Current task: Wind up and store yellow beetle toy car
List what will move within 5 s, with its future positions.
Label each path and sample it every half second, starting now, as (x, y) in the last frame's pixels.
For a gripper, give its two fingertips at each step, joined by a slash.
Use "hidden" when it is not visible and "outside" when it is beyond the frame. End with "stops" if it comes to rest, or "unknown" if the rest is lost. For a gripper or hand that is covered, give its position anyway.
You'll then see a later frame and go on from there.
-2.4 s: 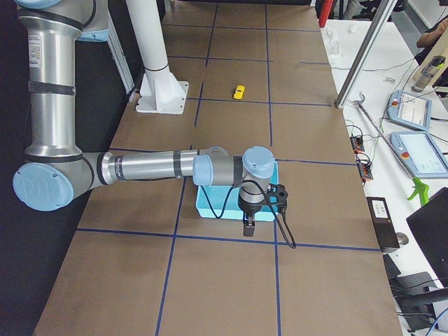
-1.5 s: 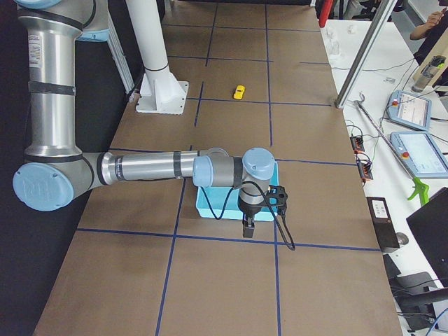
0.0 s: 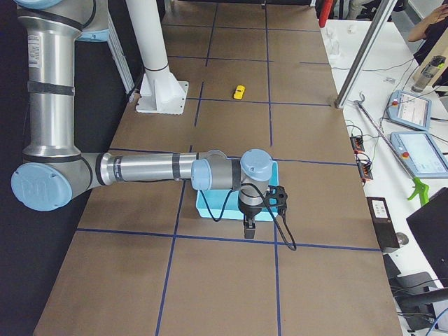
robot's left gripper: (268, 5)/(263, 11) (263, 21)/(254, 27) (254, 42)/(242, 46) (246, 54)/(231, 56) (242, 59)/(226, 60) (243, 61)/(227, 61) (245, 66)/(229, 64) (246, 72)/(231, 69) (247, 79)/(233, 77) (248, 86)/(234, 84) (246, 90)/(232, 87)

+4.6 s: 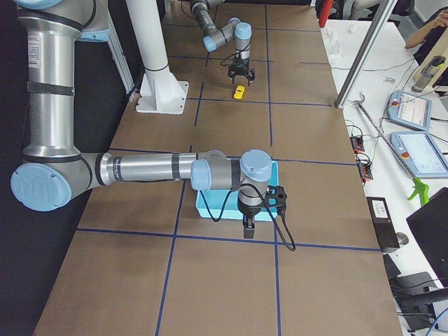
robot's left gripper: (247, 87)/(233, 85) (246, 90)/(232, 88) (246, 92)/(232, 89) (246, 94)/(233, 92) (243, 95)/(236, 93) stops

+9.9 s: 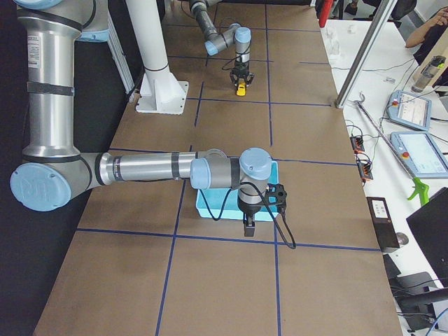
yellow beetle toy car: (241, 88) (241, 87) (240, 87) (240, 86) (240, 85) (239, 85) (239, 84) (239, 84) (237, 94) (233, 111) (225, 149)
robot's left gripper: (244, 91)/(237, 90) (244, 90)/(237, 90) (243, 89)/(236, 89) (243, 88)/(236, 88) (243, 88)/(236, 87) (242, 87)/(235, 86) (242, 86)/(235, 86) (242, 86)/(234, 85) (245, 84)/(231, 83) stops

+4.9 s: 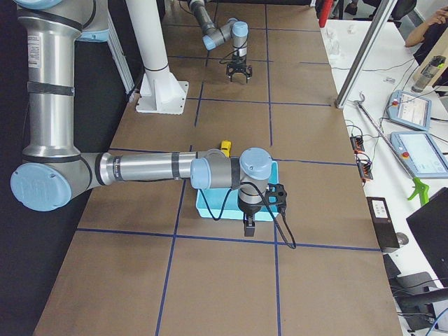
yellow beetle toy car: (225, 149) hidden hidden hidden hidden (223, 159) stops
robot's left gripper: (245, 84)/(231, 83) (247, 81)/(232, 80) (253, 61)/(239, 62) (269, 32)/(256, 35) (274, 7)/(264, 12) outside outside stops
robot's right gripper: (246, 210)/(247, 233) (246, 209)/(248, 233) (247, 208)/(248, 232) (244, 197)/(247, 220) (244, 167)/(249, 189) (233, 128)/(245, 144) (219, 114)/(236, 124) (216, 125)/(235, 130) (217, 140)/(235, 142) (217, 150)/(235, 152) (215, 154)/(233, 156)

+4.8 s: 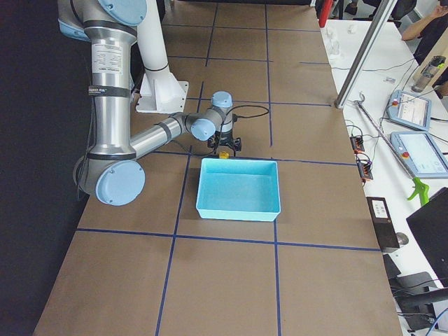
yellow beetle toy car: (223, 159) (223, 159) (223, 159) (223, 160) (221, 149) (219, 142) (220, 143) (226, 161) (232, 179) (233, 183) (233, 186)
robot's right gripper: (216, 153)/(234, 155) (214, 154)/(231, 156) (212, 157)/(230, 159) (212, 158)/(229, 160) (216, 153)/(225, 153) (217, 133)/(226, 134) (216, 137)/(226, 137) (217, 165)/(228, 165) (229, 177)/(239, 177) (231, 180)/(241, 180) (228, 184)/(238, 184)

